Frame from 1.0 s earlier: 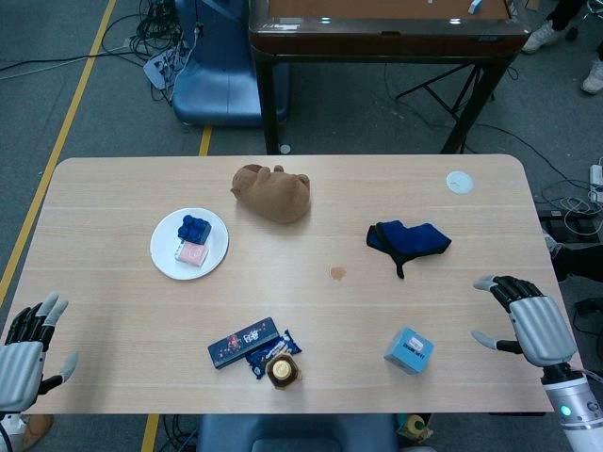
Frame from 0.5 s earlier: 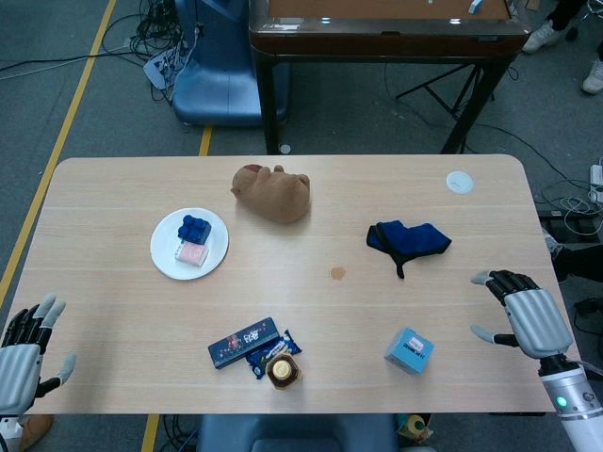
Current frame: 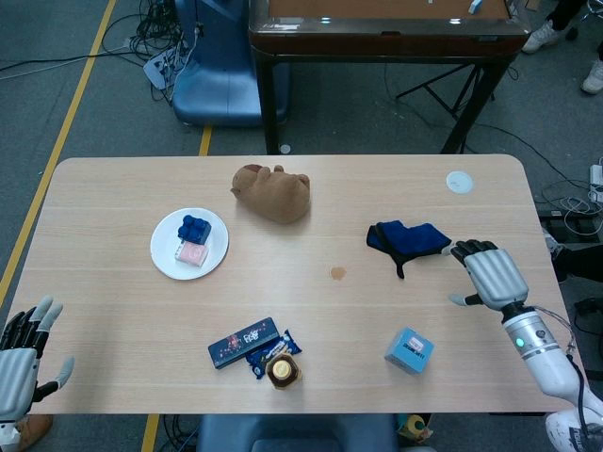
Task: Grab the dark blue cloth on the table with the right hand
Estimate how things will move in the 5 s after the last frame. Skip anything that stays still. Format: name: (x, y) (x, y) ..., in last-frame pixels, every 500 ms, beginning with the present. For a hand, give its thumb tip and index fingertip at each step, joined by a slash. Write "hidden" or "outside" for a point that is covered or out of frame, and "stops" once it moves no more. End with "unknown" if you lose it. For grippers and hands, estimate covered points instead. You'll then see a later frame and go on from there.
dark blue cloth: (407, 242) (407, 242) (406, 242) (402, 253) (405, 257) (405, 257) (402, 258) (379, 271) (351, 282) (350, 282) (356, 274)
left robot hand: (73, 358)/(62, 305) (68, 361)/(56, 307) (70, 362)/(59, 309) (70, 360)/(59, 307) (73, 360)/(62, 307) (70, 362)/(58, 309) (65, 363)/(54, 311) (67, 363)/(56, 311) (62, 367)/(49, 313) stops
right robot hand: (449, 298)/(443, 252) (429, 277)/(420, 227) (417, 274)/(408, 227) (410, 303)/(392, 254) (419, 287)/(407, 234) (404, 283)/(394, 234) (405, 279)/(399, 246) (376, 281)/(372, 256) (348, 291)/(341, 265) (345, 290)/(338, 266) (349, 285)/(343, 261)

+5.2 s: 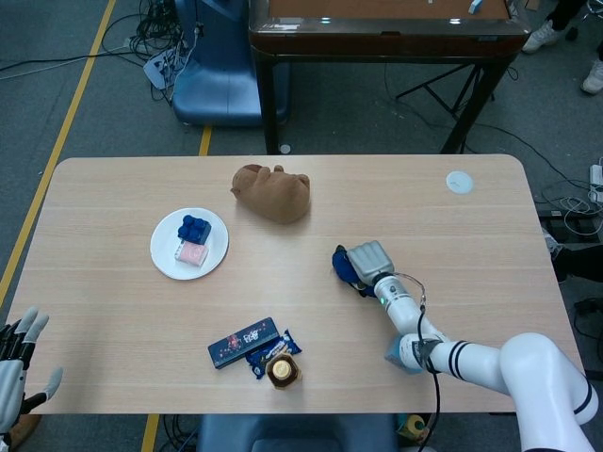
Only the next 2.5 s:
dark blue cloth: (358, 271) (326, 299) (350, 281) (388, 257) (411, 250) (409, 252)
right robot hand: (351, 283)/(345, 259) (326, 310)/(316, 285) (349, 287)/(341, 264) (388, 262)/(383, 238) (414, 255)/(412, 221) (419, 258)/(417, 204)

